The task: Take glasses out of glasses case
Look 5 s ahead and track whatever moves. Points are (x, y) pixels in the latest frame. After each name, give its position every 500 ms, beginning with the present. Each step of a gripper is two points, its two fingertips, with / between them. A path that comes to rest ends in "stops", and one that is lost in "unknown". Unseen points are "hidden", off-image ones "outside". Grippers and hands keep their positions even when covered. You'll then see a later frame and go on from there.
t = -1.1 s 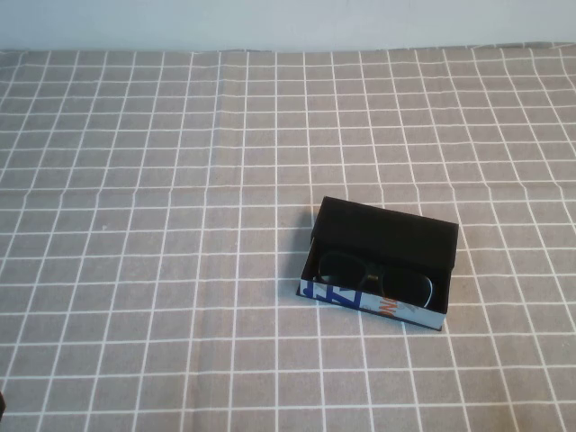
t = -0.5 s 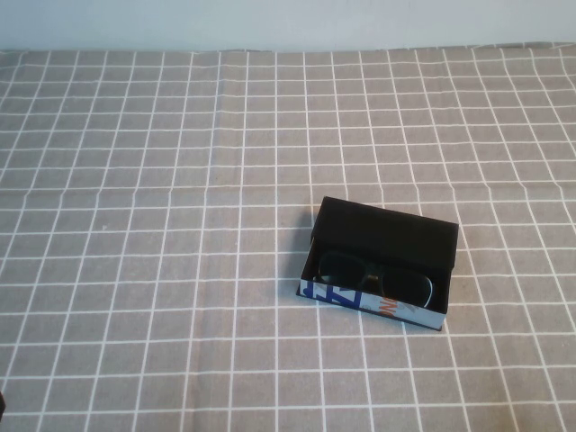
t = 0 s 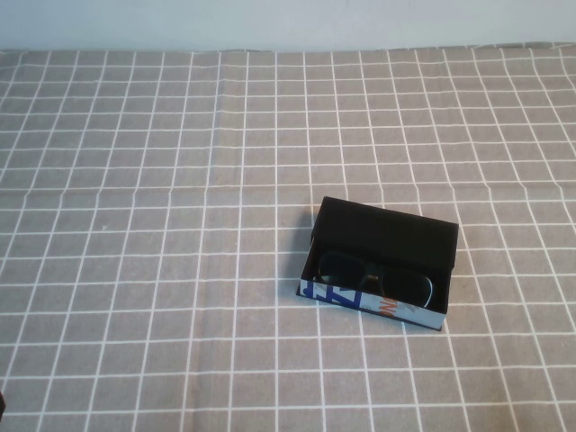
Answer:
robot's right gripper: outside outside outside outside outside outside (553, 102)/(553, 102) (396, 220)/(404, 209) (381, 274)/(394, 252) (377, 289)/(389, 268) (374, 290)/(382, 276)

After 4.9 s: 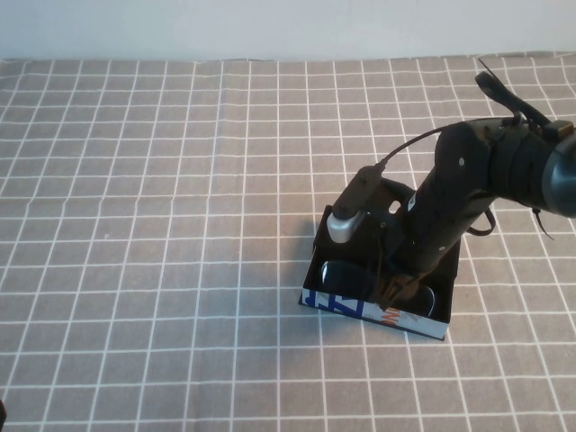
black-framed glasses: (378, 288) (382, 273) (424, 199) (490, 220) (504, 297) (526, 337) (537, 343) stops
robot's right gripper: (373, 292)/(384, 274) (375, 277)/(376, 275) (404, 202)/(406, 200) (501, 234)/(504, 234) (522, 320)/(525, 320) (520, 295)/(539, 298) outside outside outside outside outside

